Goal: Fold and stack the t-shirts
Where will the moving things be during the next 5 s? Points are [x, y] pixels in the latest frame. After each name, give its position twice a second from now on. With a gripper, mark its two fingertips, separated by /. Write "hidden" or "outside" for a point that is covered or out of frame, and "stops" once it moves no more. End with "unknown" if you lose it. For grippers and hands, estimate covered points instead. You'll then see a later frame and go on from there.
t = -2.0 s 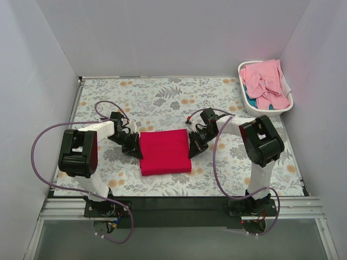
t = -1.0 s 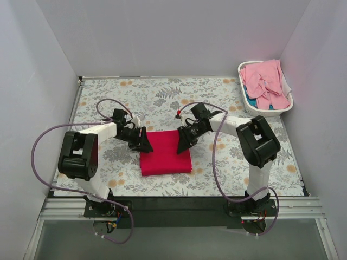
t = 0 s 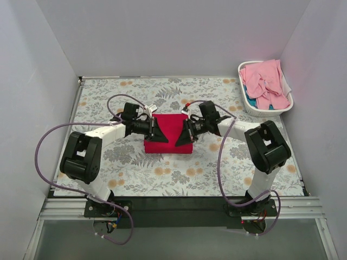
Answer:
robot's left gripper: [168, 141]/[168, 141] [167, 152]/[168, 152] [163, 155]/[163, 155] [159, 150]/[160, 150] [154, 155]/[154, 154] [157, 132]/[158, 131] [152, 131]/[153, 130] [155, 118]/[156, 117] [141, 108]/[142, 107] [164, 126]/[179, 126] [159, 140]/[176, 140]
robot's right gripper: [175, 145]/[175, 145] [173, 154]/[173, 154] [179, 156]/[179, 156] [174, 143]/[174, 143] [180, 153]/[180, 153] [170, 128]/[170, 128] [181, 130]/[181, 130] [176, 117]/[176, 117] [187, 109]/[187, 109] [207, 101]/[209, 100] [209, 115]/[216, 114]

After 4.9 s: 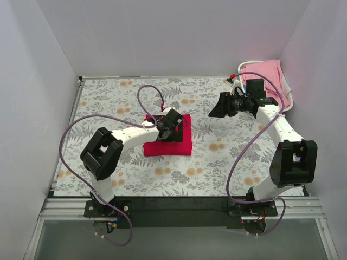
folded red t-shirt: [168, 135] [153, 131] [120, 121] [104, 113] [98, 110] [96, 110] [96, 110] [96, 110] [98, 104] [99, 97] [101, 92]
robot's left gripper: [160, 139]/[178, 139] [145, 134]/[161, 132] [107, 127]/[124, 123] [90, 119]/[107, 116] [84, 115]/[100, 112] [73, 122]/[91, 120] [83, 142]/[100, 140] [81, 129]/[97, 126] [83, 121]/[99, 117] [86, 112]/[101, 109] [88, 108]/[103, 105]
robot's right gripper: [209, 115]/[215, 114] [212, 116]/[220, 115] [211, 118]/[220, 118] [211, 118]/[221, 118] [211, 119]/[221, 119] [211, 118]/[221, 117] [211, 118]/[221, 117] [211, 118]/[221, 118] [211, 120]/[220, 120] stops

